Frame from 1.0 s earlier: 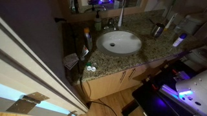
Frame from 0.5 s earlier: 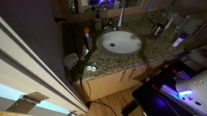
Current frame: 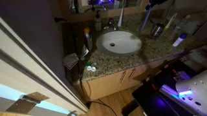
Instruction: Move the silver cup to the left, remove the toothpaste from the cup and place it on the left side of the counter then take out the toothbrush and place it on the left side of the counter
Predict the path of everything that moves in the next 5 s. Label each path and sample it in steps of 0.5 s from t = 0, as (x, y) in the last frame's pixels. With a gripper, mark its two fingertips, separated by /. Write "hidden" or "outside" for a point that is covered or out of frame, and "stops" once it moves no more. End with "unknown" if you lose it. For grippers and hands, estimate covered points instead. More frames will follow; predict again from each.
blue toothbrush: (146, 18) (137, 43) (130, 51) (119, 57) (115, 60) (110, 62) (108, 62) stops
black robot gripper: (147, 9)/(150, 9) (135, 35)/(138, 36) (128, 43)/(131, 43) (117, 50)/(120, 50) (113, 54)/(116, 54) (108, 56)/(111, 56) (106, 56)/(109, 56) stops

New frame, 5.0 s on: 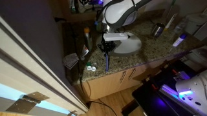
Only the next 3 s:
blue toothbrush: (107, 62) (107, 62) (107, 62) (107, 62) (107, 62) (106, 60) (105, 56)
black robot gripper: (105, 56)/(108, 56) (105, 56)/(108, 56) (105, 56)/(108, 56) (105, 56)/(108, 56) (105, 56)/(108, 56) (102, 51)/(106, 51) (91, 36)/(100, 36)

